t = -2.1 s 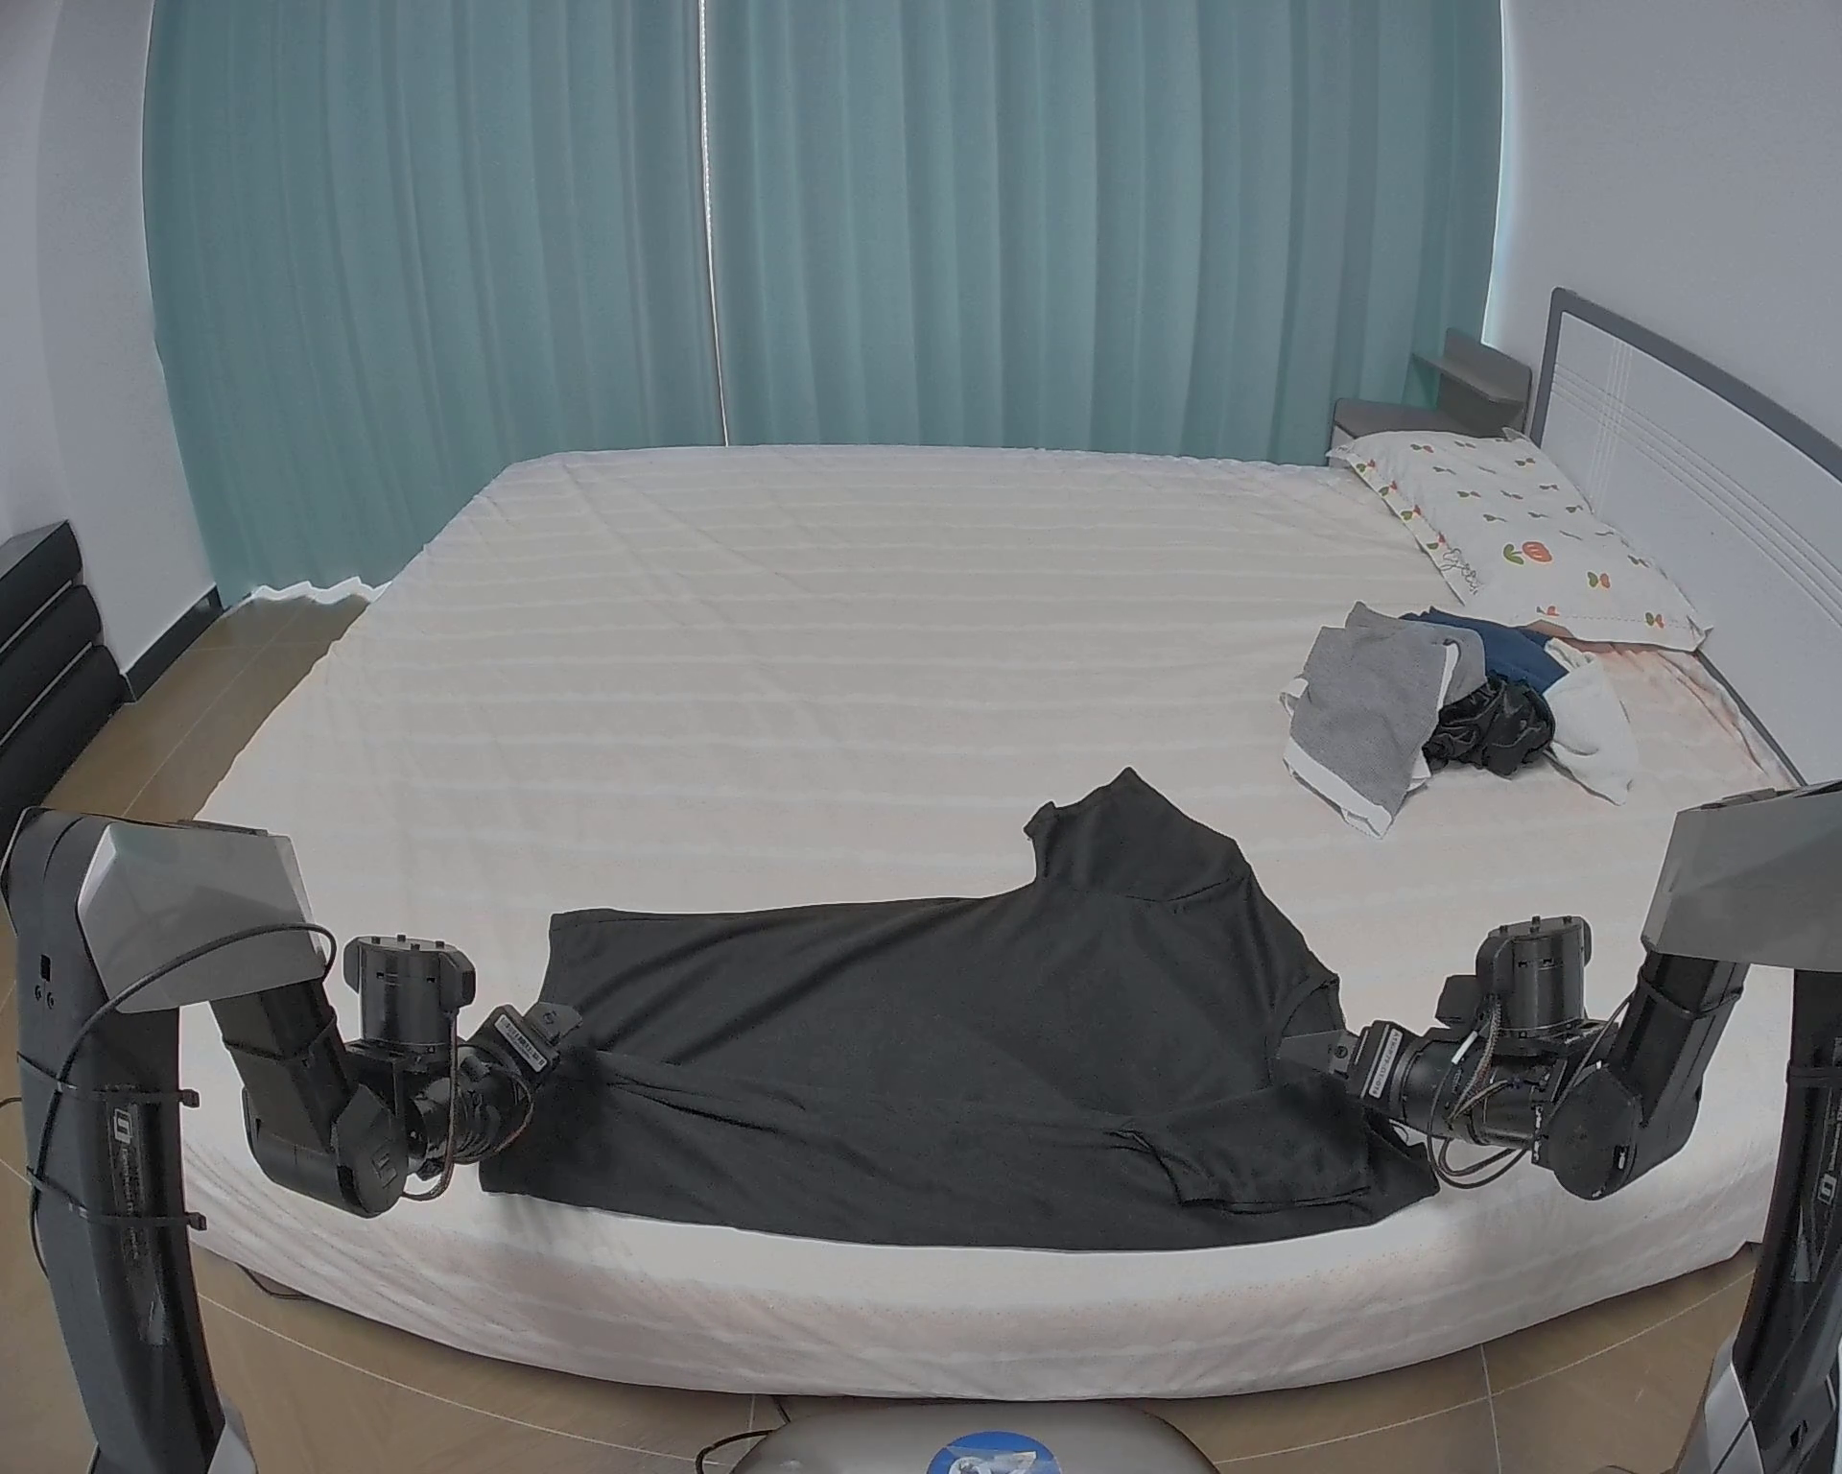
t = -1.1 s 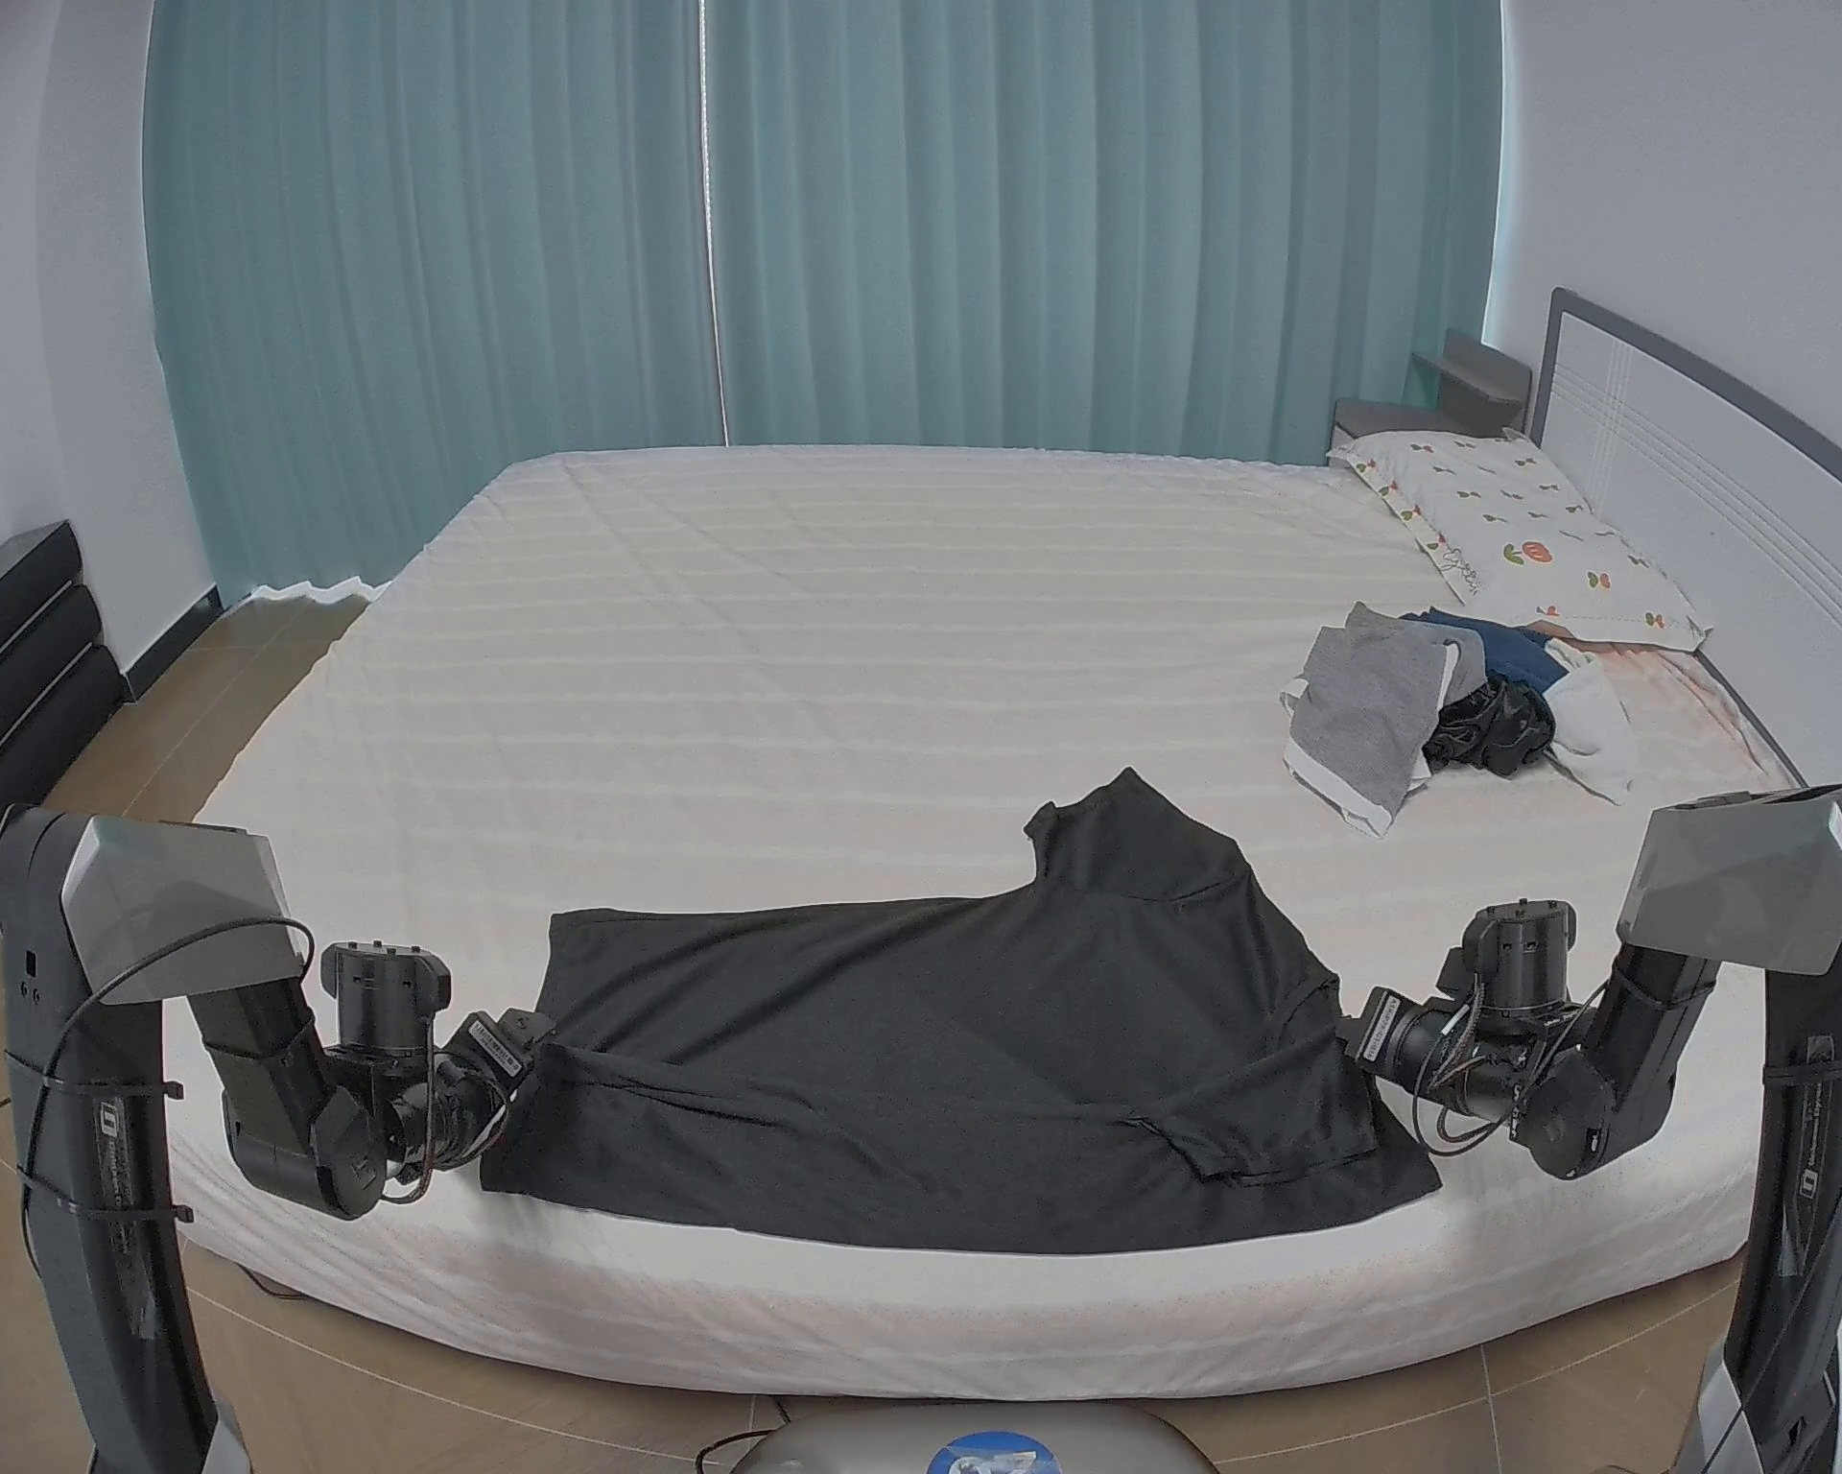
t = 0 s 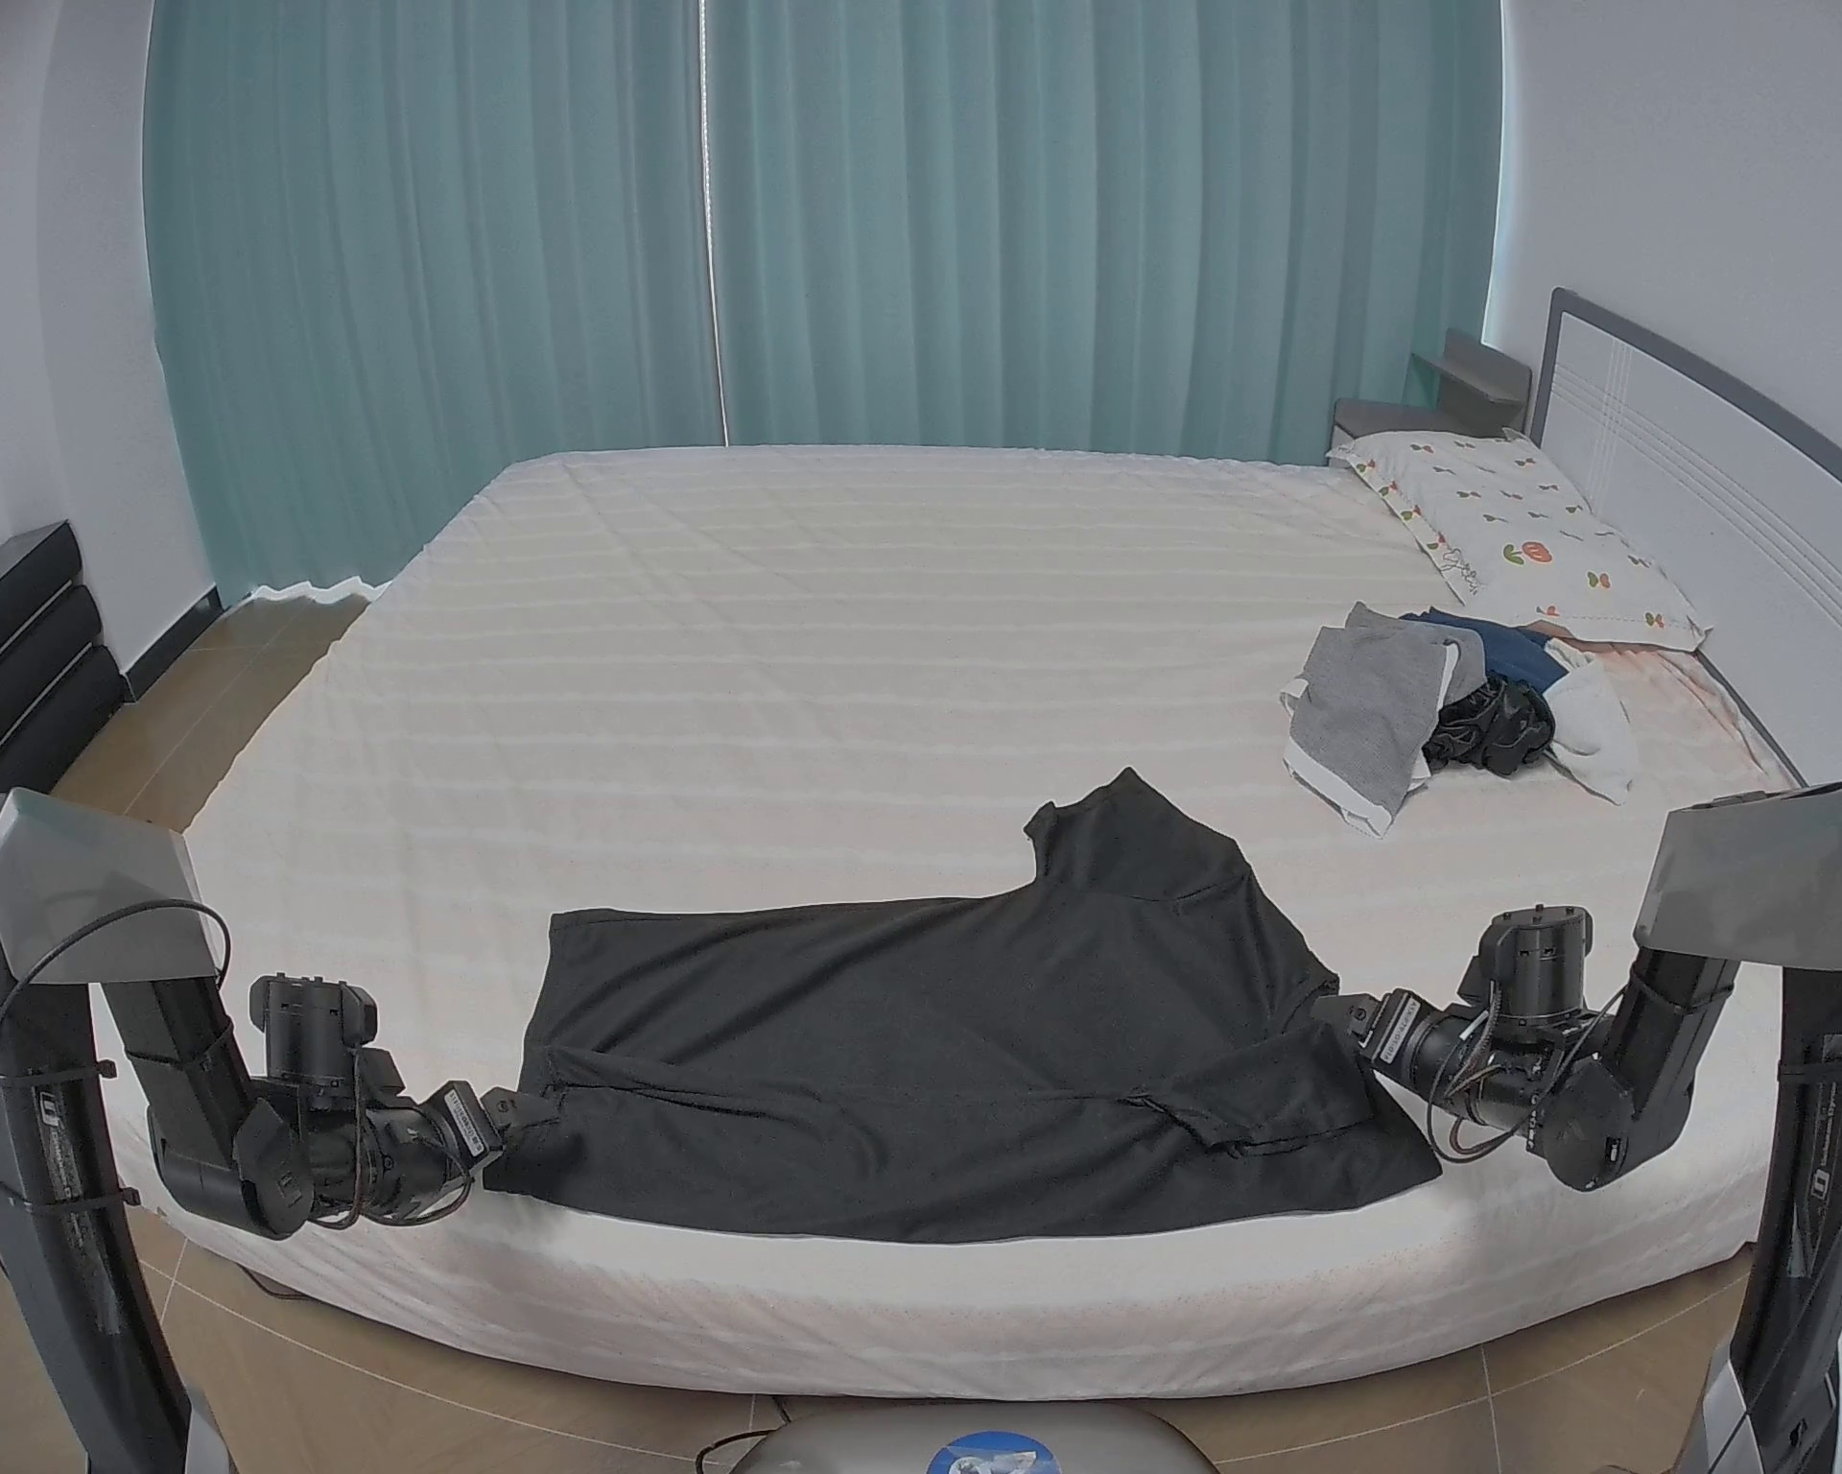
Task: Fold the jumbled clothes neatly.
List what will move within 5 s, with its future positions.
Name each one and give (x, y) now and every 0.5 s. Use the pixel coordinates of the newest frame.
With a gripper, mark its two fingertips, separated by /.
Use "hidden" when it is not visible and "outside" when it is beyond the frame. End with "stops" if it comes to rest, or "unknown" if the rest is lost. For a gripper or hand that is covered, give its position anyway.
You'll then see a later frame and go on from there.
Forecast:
robot's left gripper: (472, 1170)/(554, 1110) (505, 1151)/(520, 1142) (510, 1154)/(515, 1151) (506, 1153)/(511, 1150) (482, 1146)/(487, 1144) (465, 1186)/(484, 1180) (402, 1134)/(493, 1074) (481, 1080)/(570, 1015) (529, 1075)/(535, 1071) stops
robot's right gripper: (1324, 998)/(1406, 1051) (1344, 1089)/(1430, 1138) (1360, 1127)/(1449, 1174) (1392, 1167)/(1406, 1174) (1422, 1198)/(1426, 1200) (1409, 1217)/(1426, 1224) (1377, 1120)/(1467, 1168) (1365, 1081)/(1454, 1132) (1357, 1078)/(1446, 1128) (1294, 1068)/(1387, 1113) (1263, 1078)/(1358, 1117)

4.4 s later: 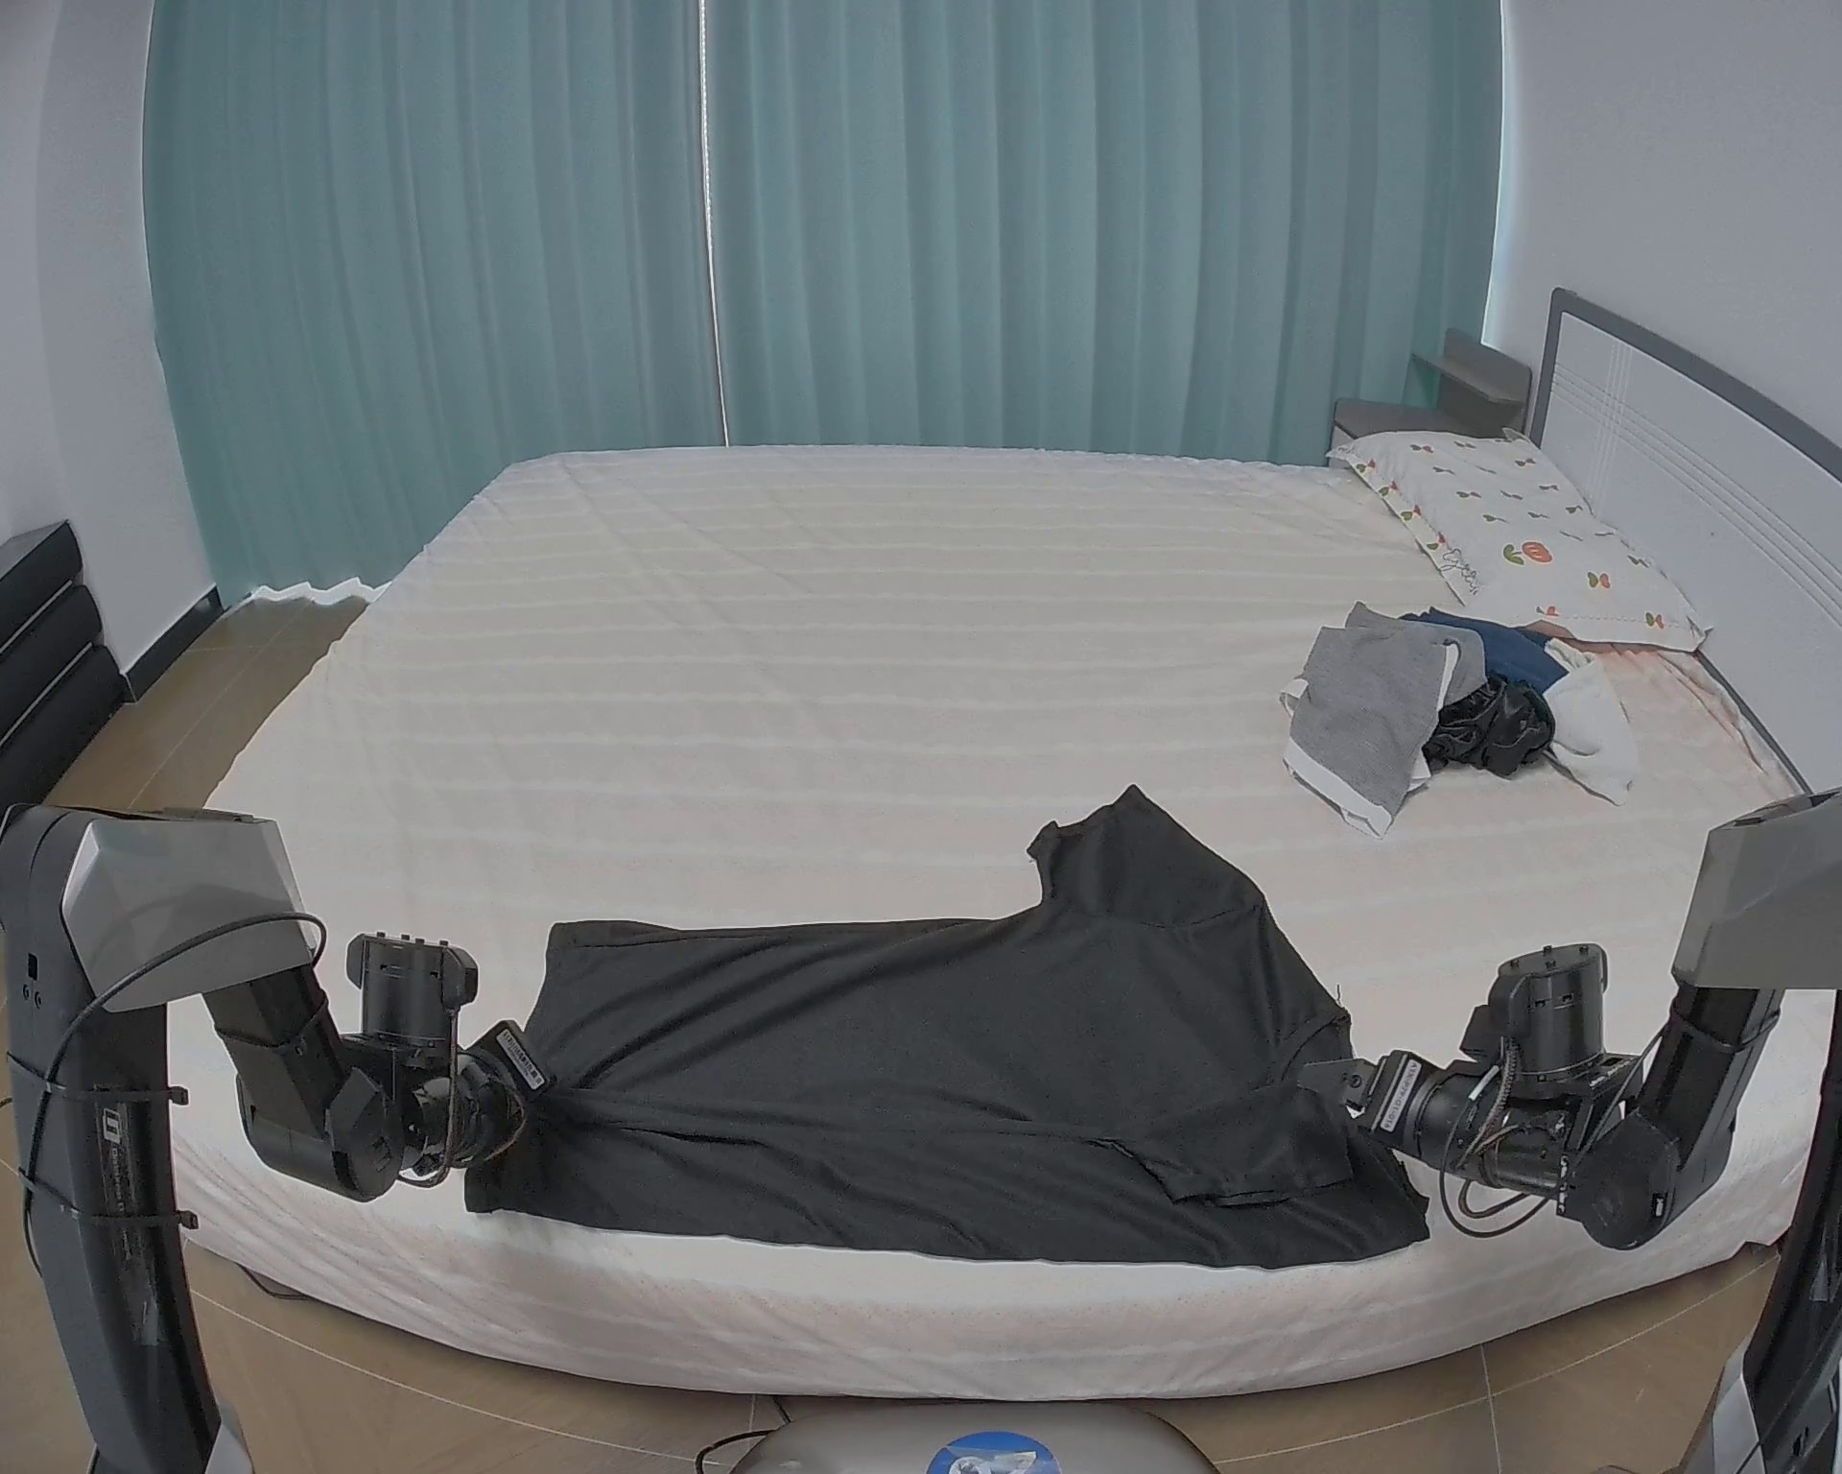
black T-shirt: (993, 1074) (993, 1074) (993, 1074) (993, 1074) (993, 1074) (993, 1074) (993, 1090) (993, 1140) stops
robot's left gripper: (519, 1080)/(525, 1076) (523, 1083)/(529, 1079) (524, 1087)/(529, 1082) (523, 1068)/(528, 1063) (518, 1062)/(523, 1057) (483, 1091)/(555, 1028) (448, 1072)/(527, 995) (454, 1049)/(531, 969) (493, 979)/(571, 907) (519, 1011)/(597, 946) (545, 980)/(549, 976)
robot's right gripper: (1312, 1066)/(1404, 1113) (1267, 1077)/(1362, 1116) (1295, 1092)/(1310, 1099) (1341, 1057)/(1346, 1060) (1356, 1031)/(1360, 1034) (1306, 1029)/(1382, 1076) (1320, 993)/(1406, 1051) (1314, 993)/(1400, 1050) (1313, 1003)/(1400, 1059) (1311, 1014)/(1402, 1065) (1275, 963)/(1364, 1015)

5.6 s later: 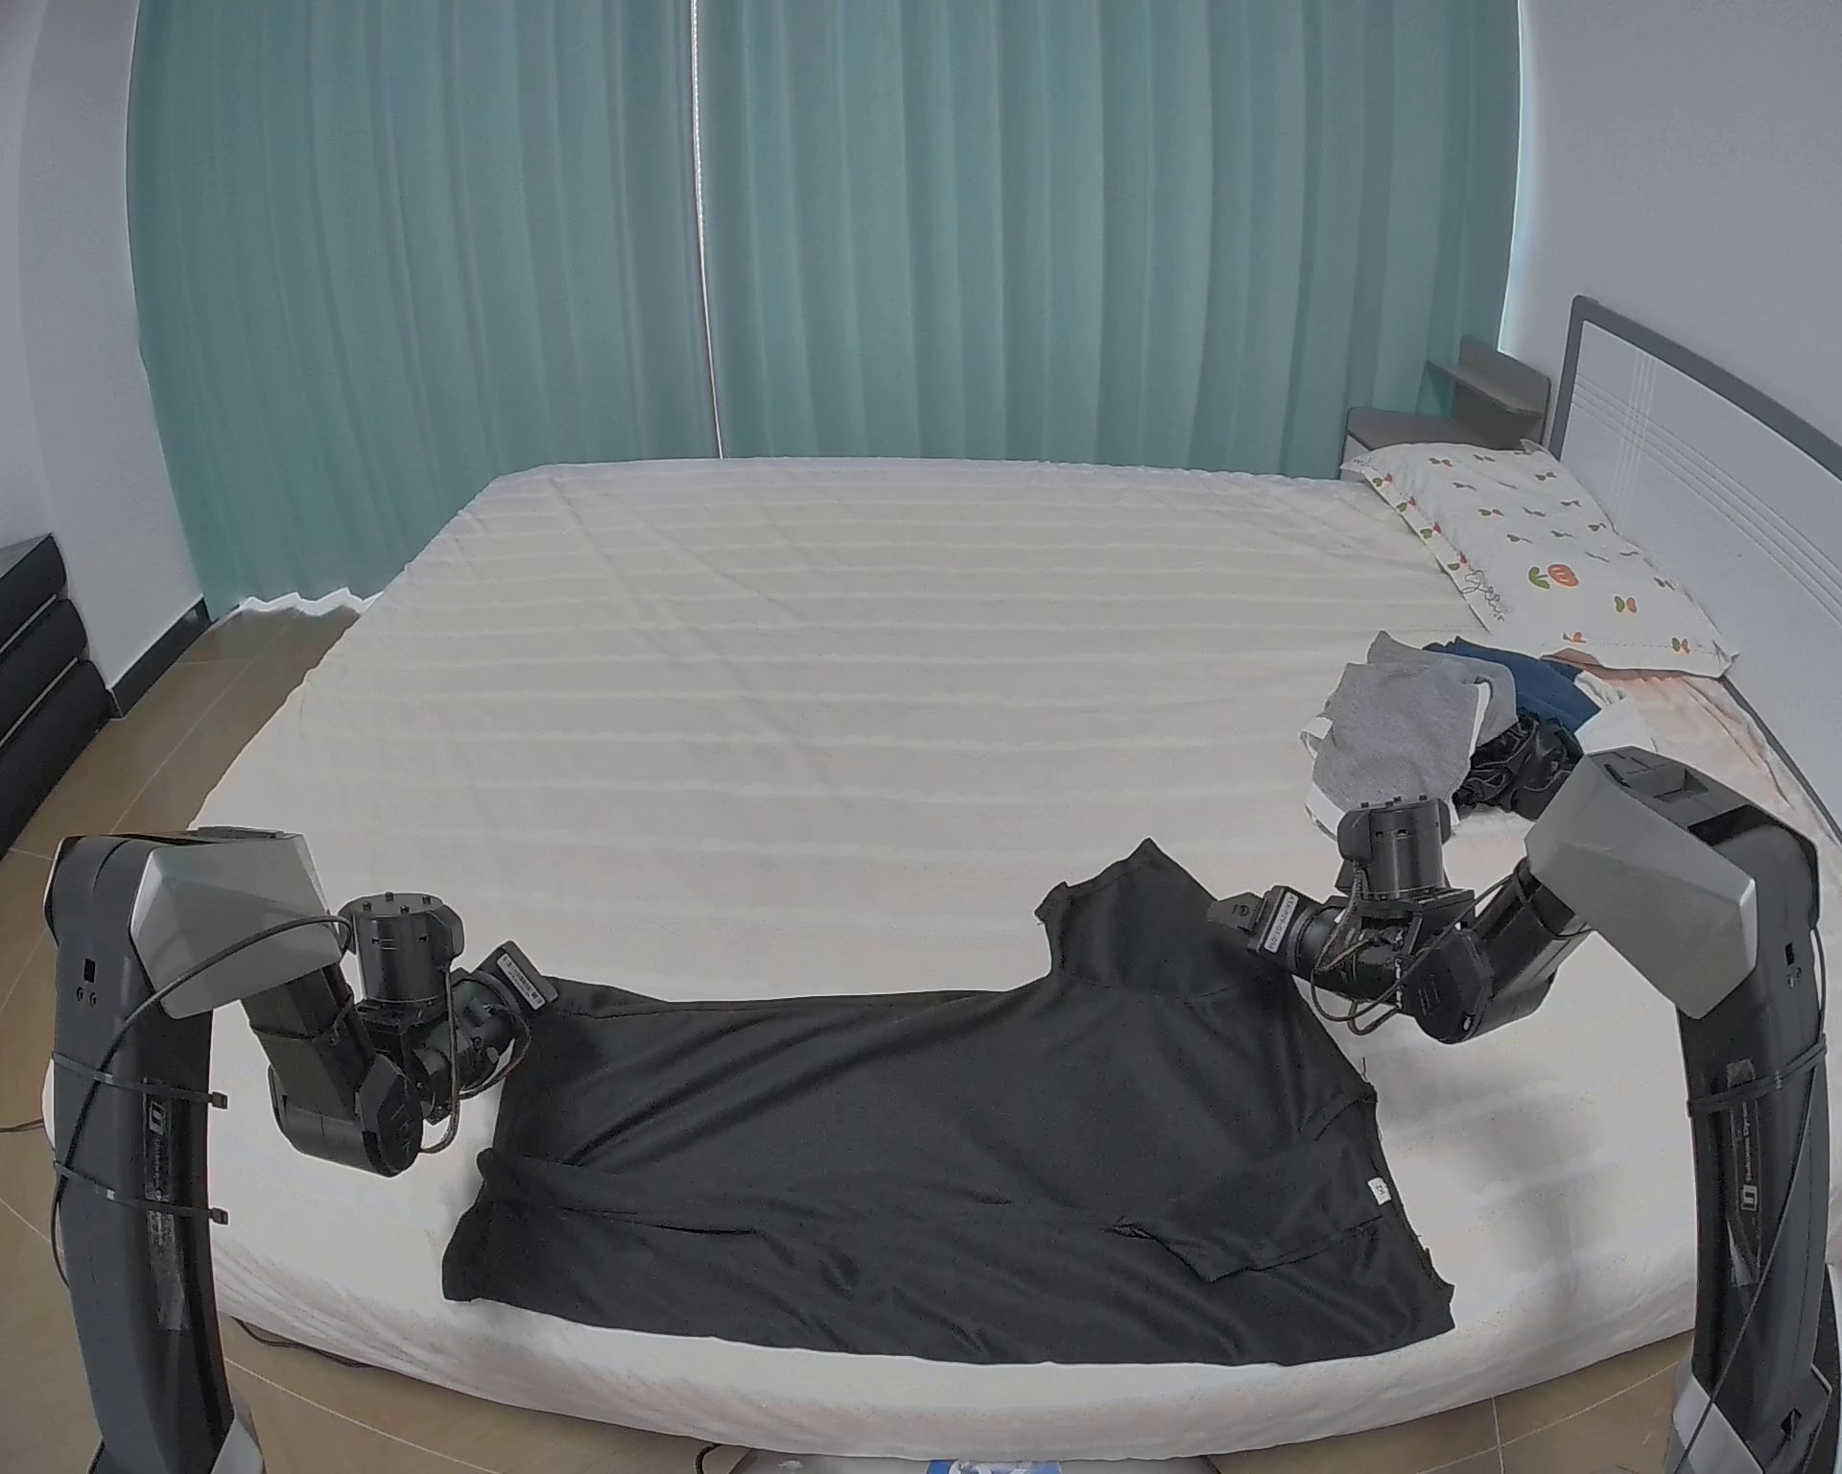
black T-shirt: (993, 1154) (993, 1154) (993, 1151) (976, 1140) (961, 1131) (962, 1152) (963, 1174) (964, 1198) stops
robot's left gripper: (529, 978)/(533, 974) (521, 982)/(525, 978) (514, 968)/(518, 964) (497, 941)/(501, 937) (474, 917)/(477, 912) (473, 923)/(476, 918) (466, 947)/(470, 944) (449, 1053)/(454, 1050) (460, 1133)/(465, 1132) (409, 1166)/(500, 1133) (384, 1077)/(457, 1015)
robot's right gripper: (1219, 903)/(1308, 949) (1249, 930)/(1254, 932) (1267, 904)/(1271, 908) (1289, 865)/(1292, 869) (1277, 869)/(1281, 872) (1285, 880)/(1289, 884) (1312, 929)/(1315, 932) (1340, 1053)/(1345, 1054) (1344, 1129)/(1349, 1130) (1316, 1097)/(1396, 1128) (1353, 1030)/(1426, 1086)

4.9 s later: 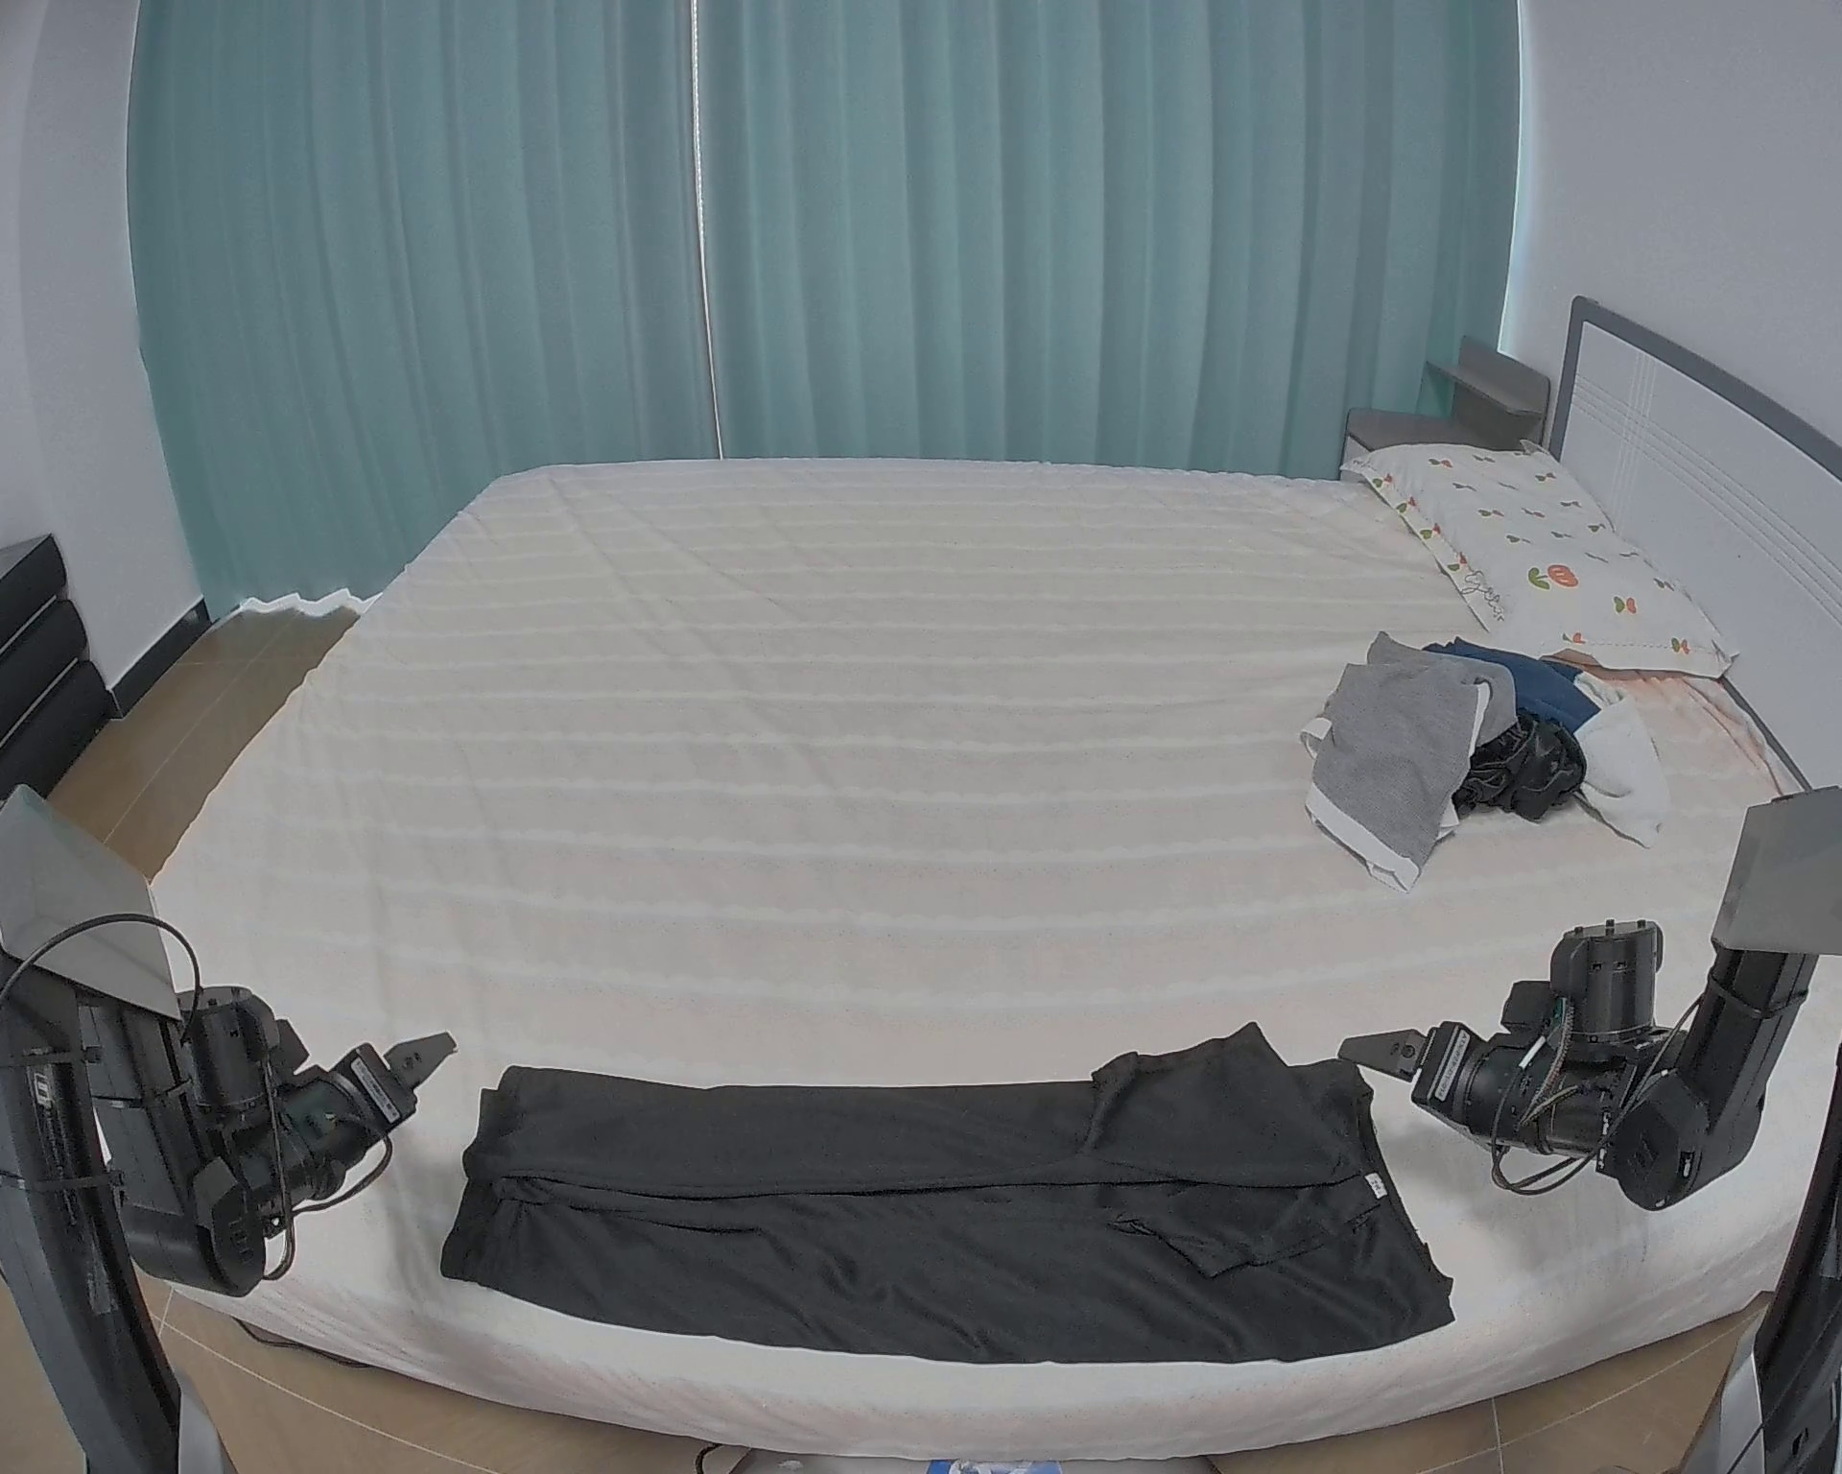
robot's left gripper: (376, 1101)/(450, 1041) (445, 1041)/(521, 971) (484, 1030)/(560, 954) (501, 1071)/(580, 998) (511, 1084)/(572, 1033) (522, 1056)/(526, 1052) (519, 1059)/(523, 1055) (495, 1044)/(499, 1039) (489, 1024)/(493, 1019) (487, 1028)/(492, 1021) (464, 1062)/(528, 976)
robot's right gripper: (1348, 1041)/(1424, 1091) (1354, 1009)/(1423, 1073) (1353, 1000)/(1423, 1064) (1339, 1000)/(1410, 1064) (1324, 1002)/(1398, 1065) (1296, 1015)/(1373, 1075) (1337, 1050)/(1344, 1054) (1355, 1017)/(1359, 1020) (1359, 1003)/(1363, 1007) (1362, 995)/(1368, 1001) (1337, 978)/(1410, 1050)

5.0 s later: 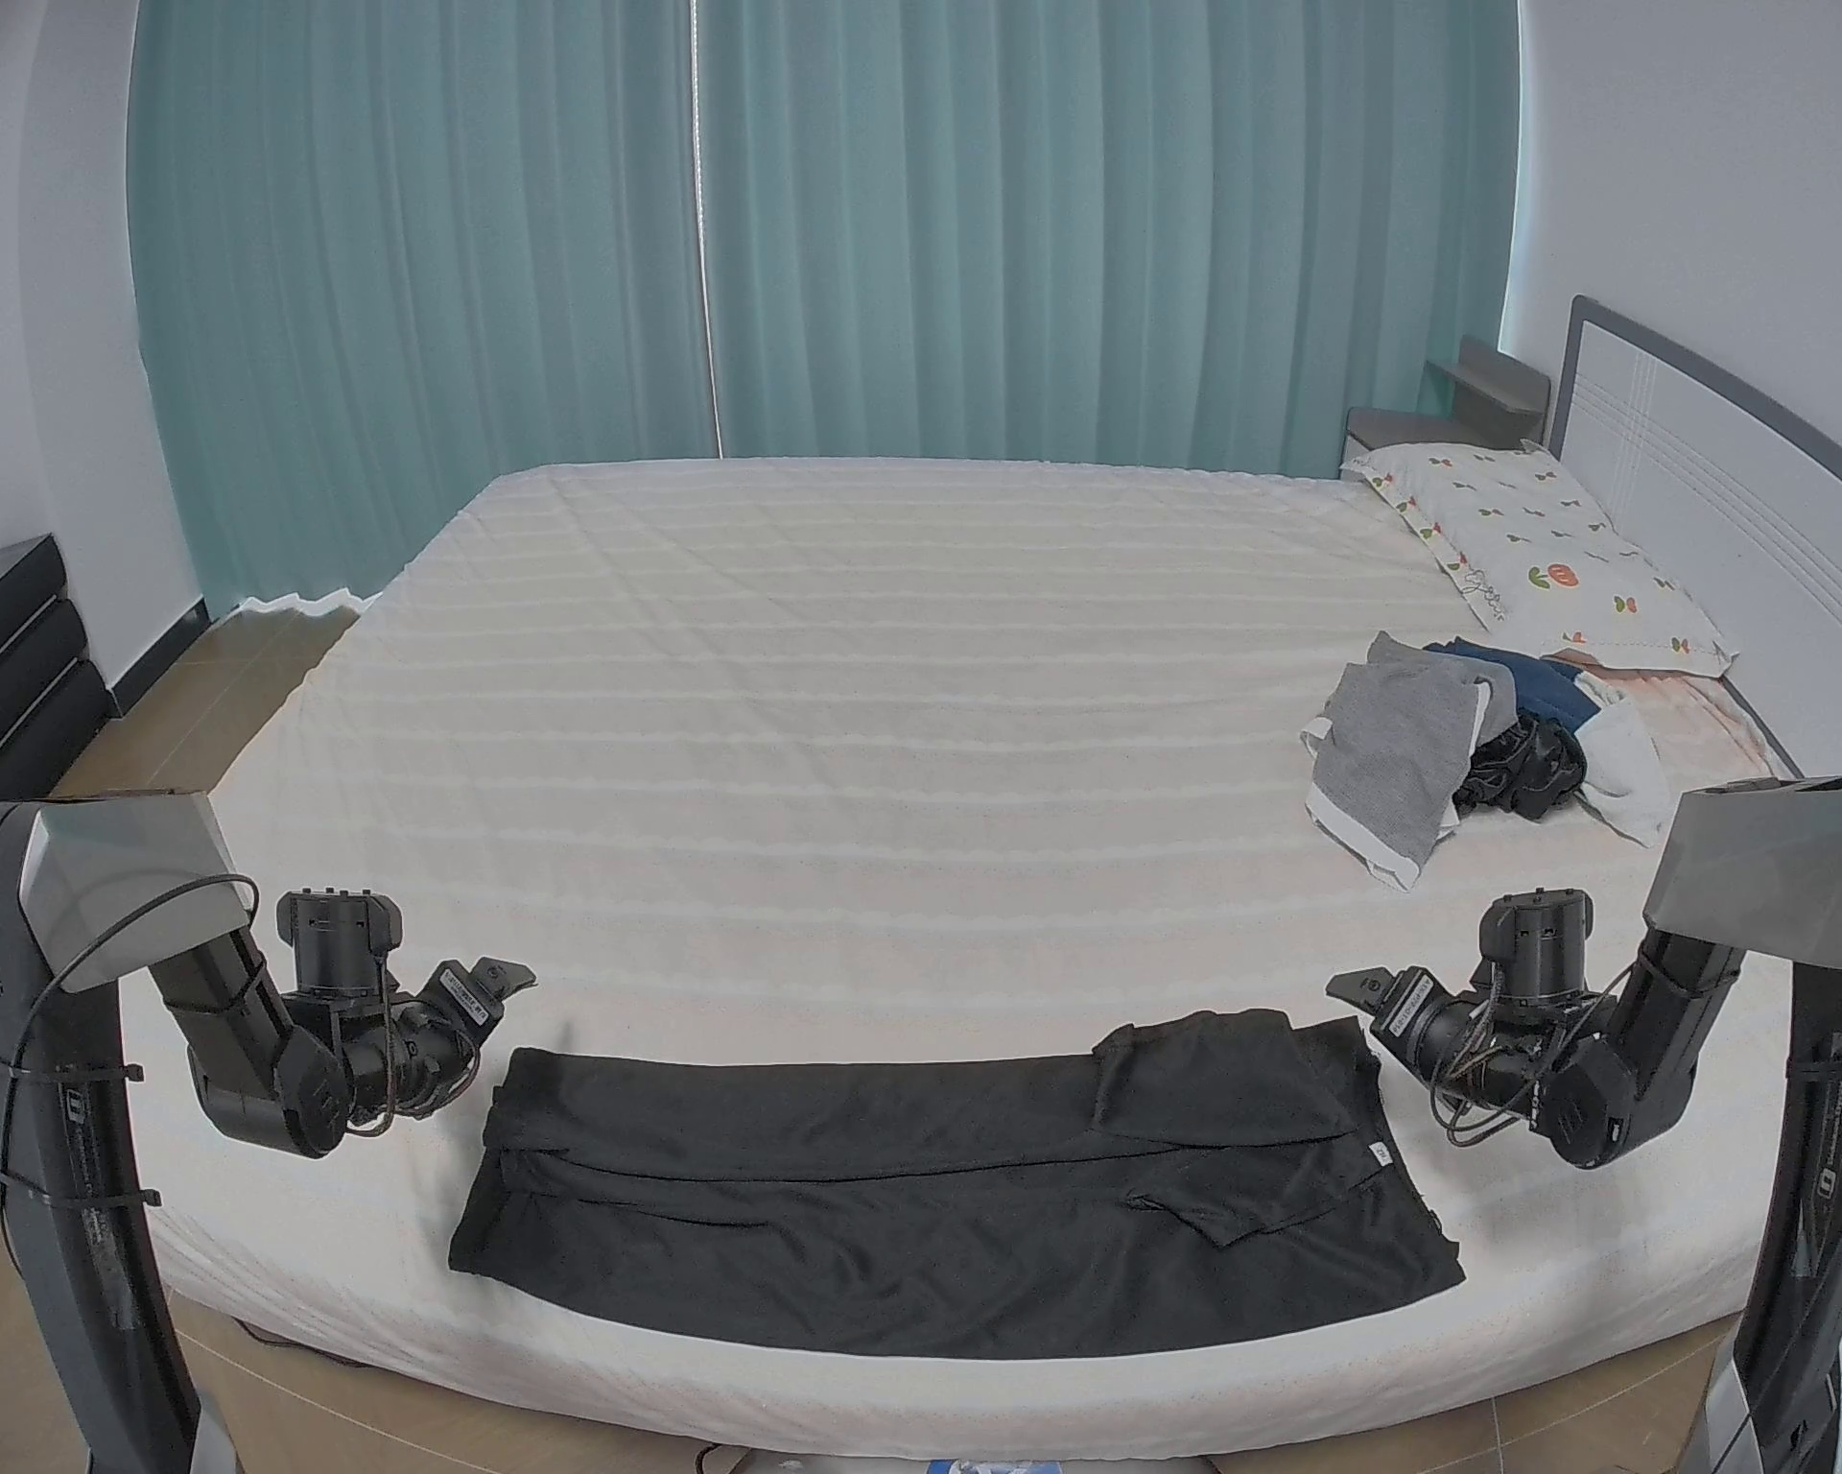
black T-shirt: (967, 1189) (961, 1146) (961, 1117) stops
robot's left gripper: (464, 1062)/(528, 976) (465, 1051)/(528, 963) (466, 1050)/(529, 962) (467, 1051)/(530, 964) (467, 1052)/(530, 964) (468, 1054)/(531, 967) (468, 1057)/(531, 970) (467, 1057)/(530, 970) (467, 1056)/(530, 969) (464, 1057)/(527, 970) (470, 1087)/(545, 1013)
robot's right gripper: (1337, 978)/(1410, 1050) (1275, 1107)/(1357, 1180) (1254, 1058)/(1326, 1143) (1247, 1062)/(1304, 1127) (1281, 1104)/(1285, 1109) (1287, 1110)/(1292, 1114) (1298, 1157)/(1303, 1160) (1273, 1100)/(1368, 1159) (1282, 1060)/(1367, 1123) (1335, 1089)/(1340, 1092) (1304, 1037)/(1385, 1103)

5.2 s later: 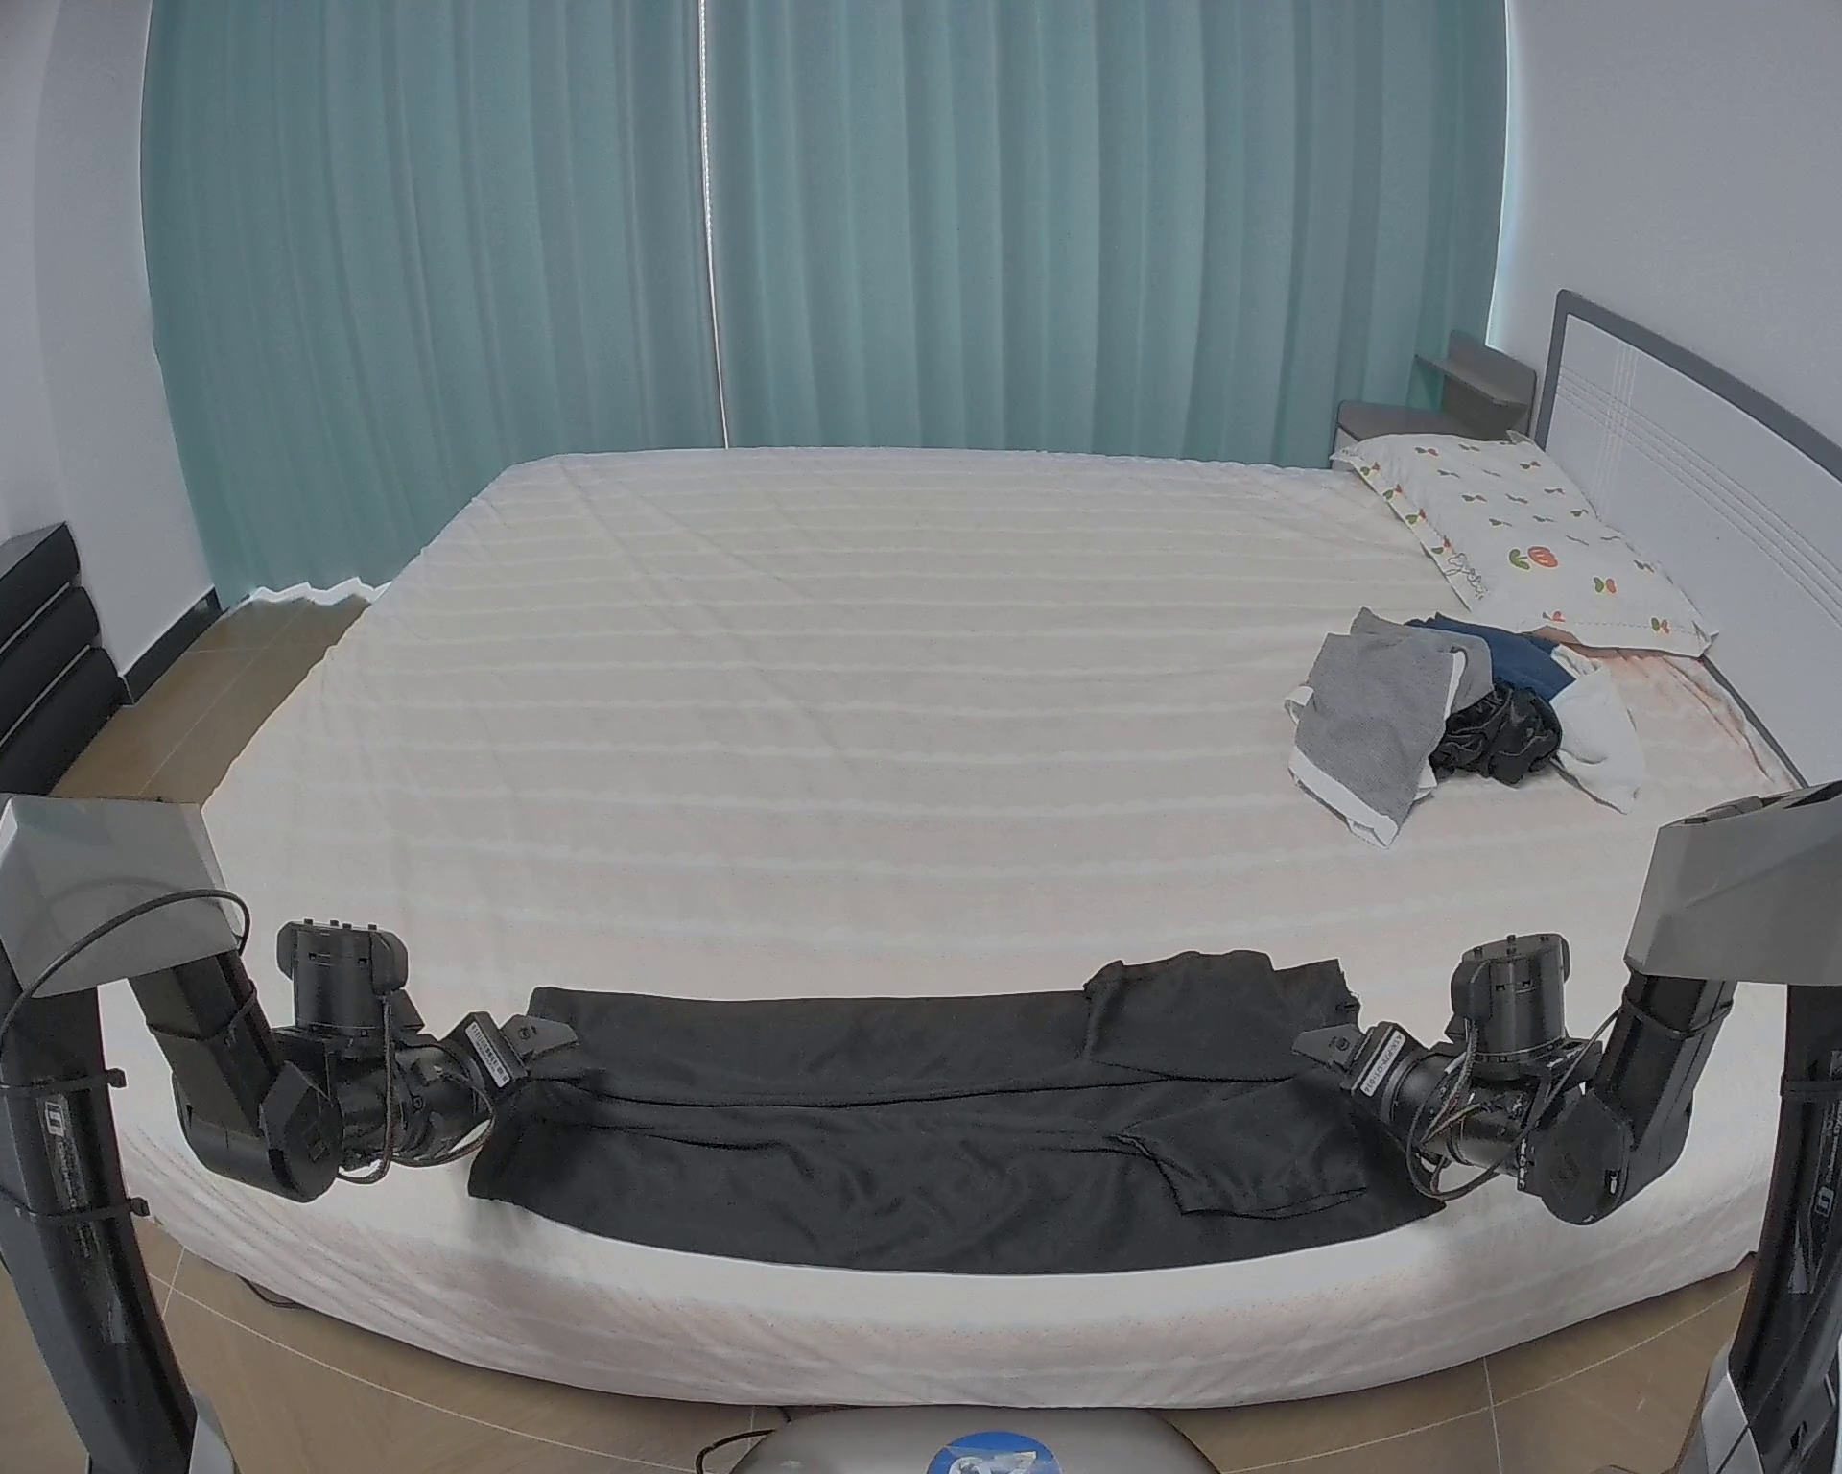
robot's left gripper: (488, 1104)/(568, 1034) (506, 1096)/(591, 1040) (507, 1075)/(512, 1072) (487, 1098)/(536, 1066) (493, 1091)/(556, 1009) (482, 1070)/(540, 983) (486, 1072)/(545, 985) (491, 1074)/(555, 995) (484, 1073)/(560, 1004) (480, 1071)/(566, 1015) (502, 1070)/(595, 1026)
robot's right gripper: (1306, 1035)/(1388, 1101) (1302, 1035)/(1384, 1101) (1302, 1037)/(1385, 1102) (1304, 1012)/(1385, 1079) (1264, 942)/(1347, 1010) (1230, 963)/(1262, 985) (1249, 968)/(1268, 981) (1259, 908)/(1313, 993) (1309, 885)/(1336, 979) (1317, 897)/(1341, 993) (1313, 899)/(1337, 995)

